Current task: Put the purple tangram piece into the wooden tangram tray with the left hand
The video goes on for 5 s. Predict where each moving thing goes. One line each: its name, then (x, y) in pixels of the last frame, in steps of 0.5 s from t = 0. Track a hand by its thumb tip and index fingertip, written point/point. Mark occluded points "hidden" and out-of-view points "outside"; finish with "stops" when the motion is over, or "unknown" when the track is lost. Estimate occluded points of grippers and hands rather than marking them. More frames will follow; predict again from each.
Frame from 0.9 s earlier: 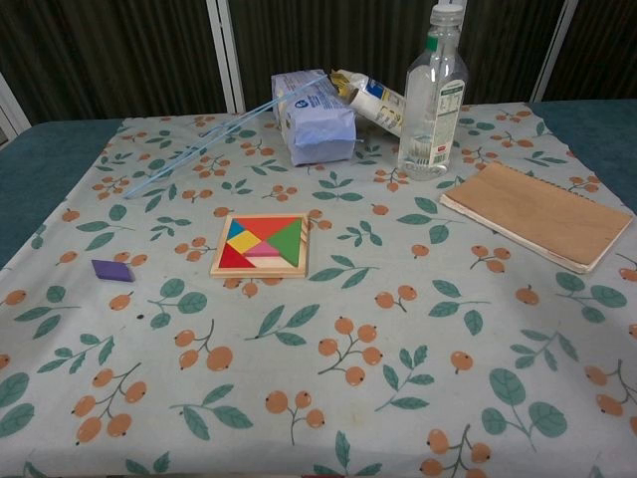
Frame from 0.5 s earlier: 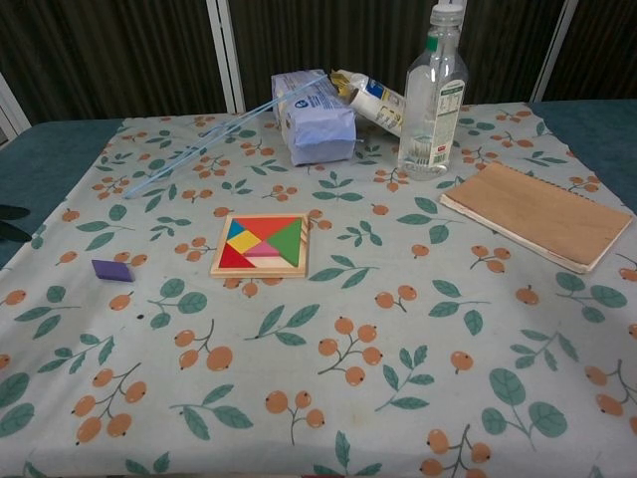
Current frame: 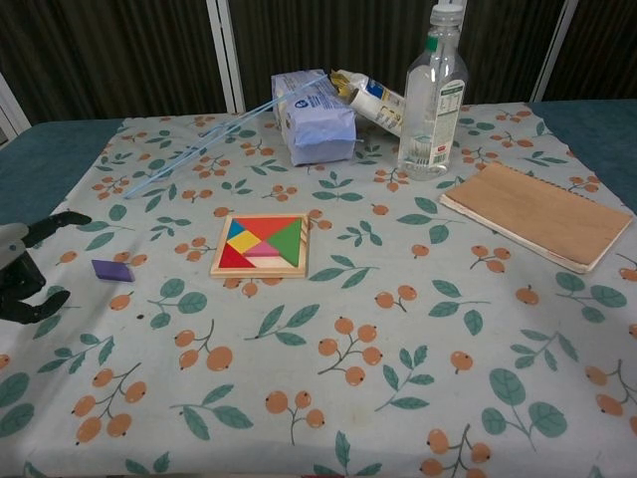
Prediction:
purple tangram piece: (112, 271) (112, 271) (112, 271) (111, 272) (111, 262) (169, 227) (247, 236) (256, 241) (267, 247) (268, 248) (269, 255)
left robot hand: (67, 294)/(89, 219) (96, 283)/(110, 257) (102, 281)/(117, 250) (105, 282)/(116, 261) (108, 272)/(114, 252) (165, 237)/(171, 218) (243, 246)/(246, 226) (251, 250)/(253, 230) (264, 257)/(266, 237) (265, 258)/(267, 238) (271, 265)/(273, 235)

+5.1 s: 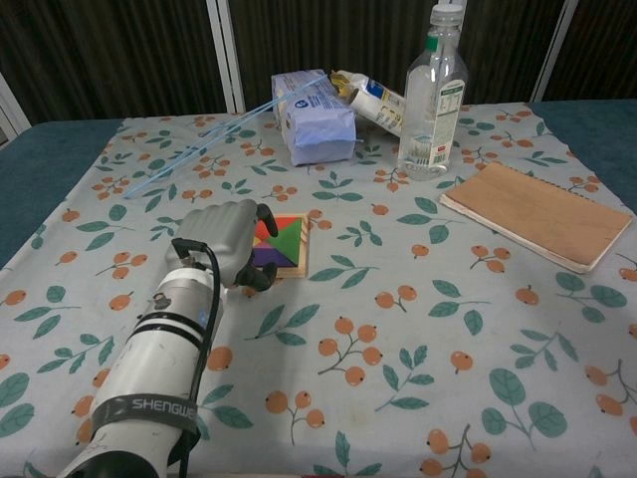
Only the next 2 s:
left robot hand: (272, 266)/(275, 234) (260, 273)/(264, 248) (263, 274)/(267, 246) (208, 260)/(219, 190) (124, 248)/(146, 159)

